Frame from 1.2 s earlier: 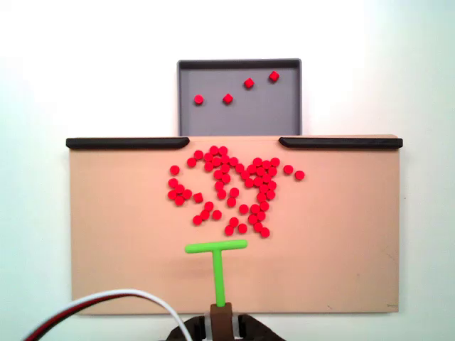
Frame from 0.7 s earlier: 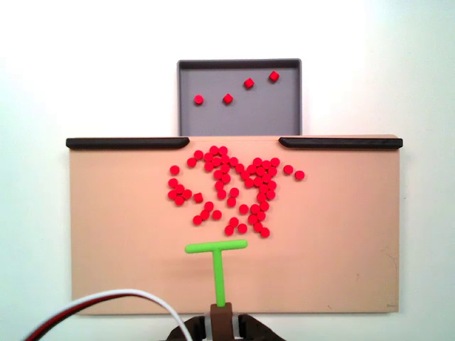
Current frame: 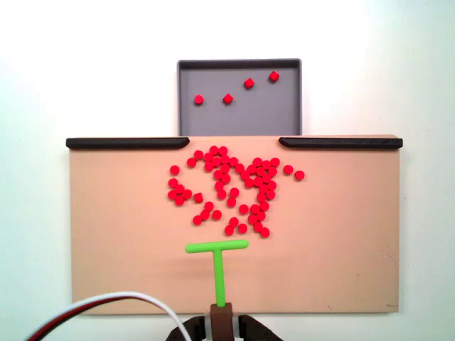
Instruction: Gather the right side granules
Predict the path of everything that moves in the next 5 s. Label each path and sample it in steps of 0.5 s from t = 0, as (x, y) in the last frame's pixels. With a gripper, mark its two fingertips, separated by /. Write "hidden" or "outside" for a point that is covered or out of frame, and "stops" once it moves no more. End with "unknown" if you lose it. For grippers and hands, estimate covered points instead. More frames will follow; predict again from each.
green T-shaped pusher with brown handle: (219, 283) (221, 283) (223, 283) (224, 283) (255, 285) (292, 270) (327, 250) (363, 230) (357, 211) (351, 198) (346, 193)
black robot gripper: (205, 317)/(238, 315) (207, 317)/(239, 316) (208, 317)/(241, 316) (210, 316)/(243, 316) (247, 320)/(280, 315) (294, 302)/(320, 290) (342, 279)/(359, 259) (389, 256)/(397, 229) (380, 236)/(390, 208) (374, 220)/(384, 193) (368, 215)/(378, 189)

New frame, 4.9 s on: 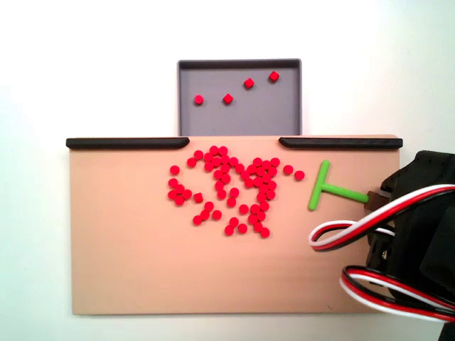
green T-shaped pusher with brown handle: (350, 195) (331, 189) (316, 185) (307, 184) (301, 184) (296, 184) (290, 191) (283, 228) (276, 266) (244, 288) (239, 284)
black robot gripper: (372, 217)/(382, 190) (353, 210)/(362, 183) (338, 204)/(346, 178) (329, 202)/(335, 176) (323, 202)/(329, 175) (317, 201)/(323, 175) (308, 210)/(316, 186) (285, 254)/(304, 241) (262, 298)/(293, 296) (222, 321)/(257, 327) (218, 317)/(252, 320)

